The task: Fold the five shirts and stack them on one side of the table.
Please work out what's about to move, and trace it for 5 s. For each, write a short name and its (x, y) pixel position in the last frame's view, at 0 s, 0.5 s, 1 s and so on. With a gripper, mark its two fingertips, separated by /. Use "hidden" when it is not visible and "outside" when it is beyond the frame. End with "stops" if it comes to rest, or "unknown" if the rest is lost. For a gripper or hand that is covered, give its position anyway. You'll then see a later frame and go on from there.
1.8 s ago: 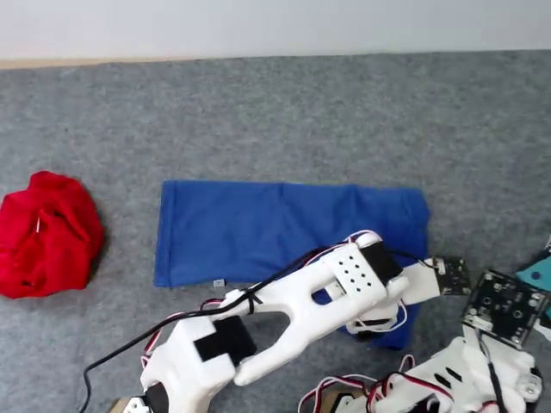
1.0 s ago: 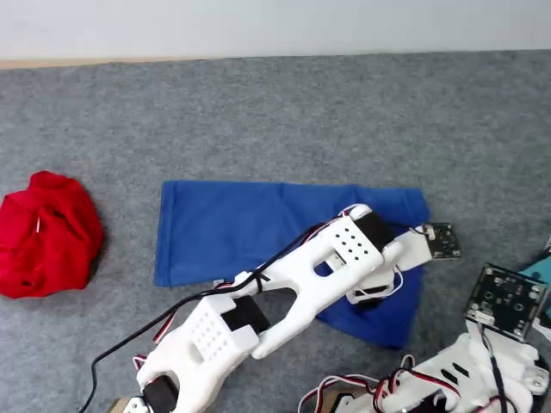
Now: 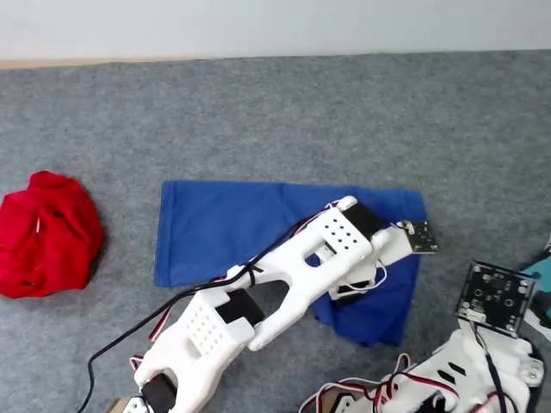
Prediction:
left gripper: (331, 281)/(336, 288) (346, 270)/(350, 276) (348, 277)/(352, 286) (350, 283)/(354, 296) (352, 288)/(356, 300) (358, 288)/(361, 296) (366, 281)/(369, 290) (366, 287)/(370, 302) (361, 302)/(364, 316) (362, 303)/(365, 311) (367, 294)/(369, 301)

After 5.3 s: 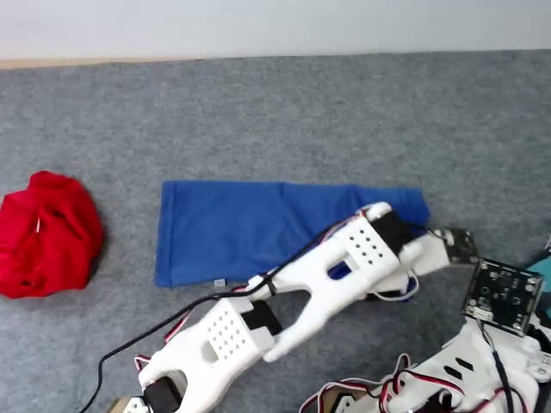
left gripper: (368, 274)/(370, 280) (363, 258)/(365, 264) (366, 251)/(368, 257) (365, 243)/(368, 249) (362, 236)/(365, 243) (350, 231)/(354, 237) (339, 226)/(343, 232) (326, 215)/(335, 227) (305, 202)/(315, 214) (313, 189)/(324, 201) (303, 207)/(313, 218)

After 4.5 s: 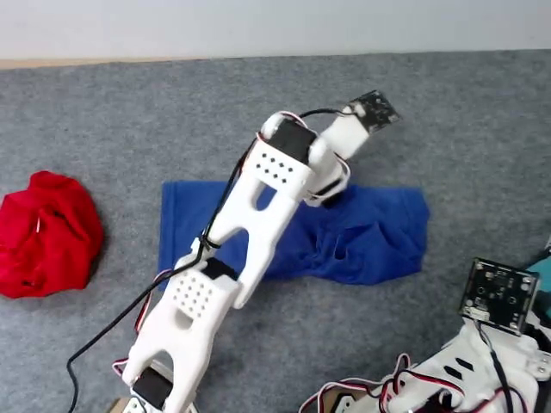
left gripper: (313, 189)/(324, 201) (303, 207)/(313, 218) (292, 225)/(302, 235) (298, 211)/(307, 221) (305, 226)/(314, 236) (291, 225)/(299, 235) (286, 226)/(294, 235) (284, 228)/(292, 237) (284, 230)/(291, 238) (310, 201)/(319, 212) (342, 242)/(350, 256)

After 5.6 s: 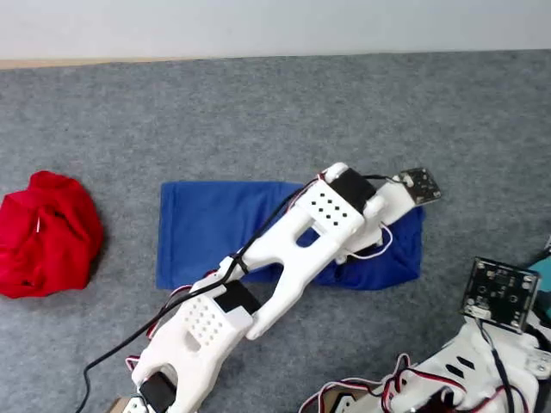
left gripper: (342, 235)/(350, 247) (349, 213)/(356, 226) (340, 254)/(349, 267) (338, 259)/(342, 266) (331, 236)/(335, 241) (311, 228)/(316, 234) (323, 216)/(330, 226) (337, 219)/(345, 229) (345, 219)/(353, 230) (254, 162)/(266, 167) (166, 165)/(181, 166)
right gripper: (471, 349)/(464, 347) (471, 349)/(464, 347) (471, 349)/(464, 347) (471, 349)/(464, 347) (471, 349)/(464, 347) (469, 351)/(462, 348) (457, 357)/(451, 354) (452, 358)/(445, 355) (453, 357)/(447, 355) (475, 301)/(467, 297) (426, 248)/(414, 249)

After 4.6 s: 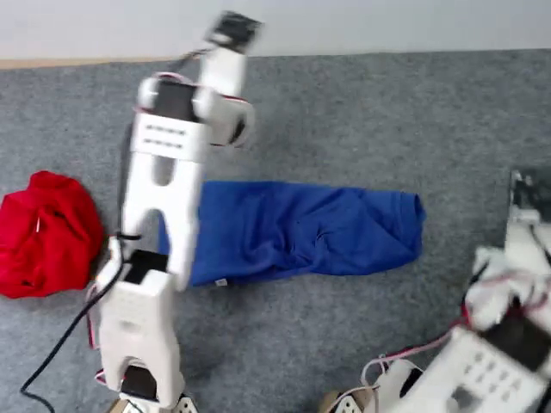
left gripper: (231, 148)/(244, 151) (150, 169)/(165, 169) (123, 187)/(139, 185) (111, 204)/(126, 201) (105, 211)/(121, 208) (98, 214)/(113, 211) (89, 220)/(104, 215) (91, 223)/(107, 218) (93, 226)/(109, 221) (67, 240)/(81, 233) (30, 298)/(39, 287)
right gripper: (480, 286)/(472, 283) (413, 238)/(400, 241) (399, 231)/(387, 235) (397, 234)/(388, 237) (384, 231)/(375, 235) (340, 235)/(330, 240) (308, 246)/(299, 253) (298, 245)/(290, 252) (289, 244)/(280, 251) (277, 226)/(267, 233) (246, 215)/(231, 220)

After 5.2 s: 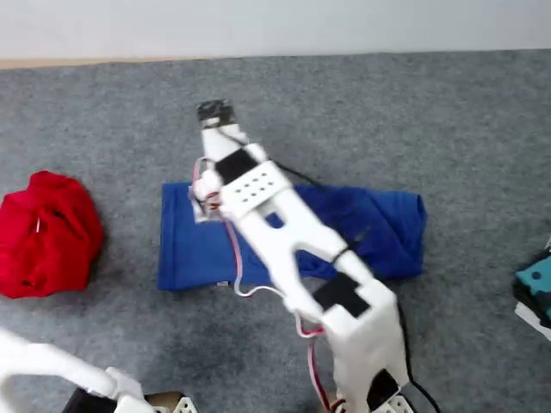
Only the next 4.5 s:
blue shirt: (288, 233) (288, 233) (288, 233) (285, 234) (282, 235) (286, 230) (298, 222) (318, 224) (340, 229) (350, 228)
left gripper: (17, 331)/(23, 318) (17, 331)/(23, 318) (17, 331)/(23, 318) (18, 330)/(25, 316) (20, 329)/(26, 315) (22, 325)/(29, 312) (27, 315)/(35, 302) (34, 301)/(43, 289) (42, 286)/(53, 276) (46, 281)/(57, 271)
right gripper: (230, 214)/(212, 219) (208, 222)/(190, 228) (187, 230)/(168, 237) (175, 235)/(162, 240) (174, 234)/(167, 236) (185, 209)/(178, 211) (223, 179)/(216, 180) (291, 185)/(284, 186) (358, 198)/(352, 198) (383, 202)/(376, 200)

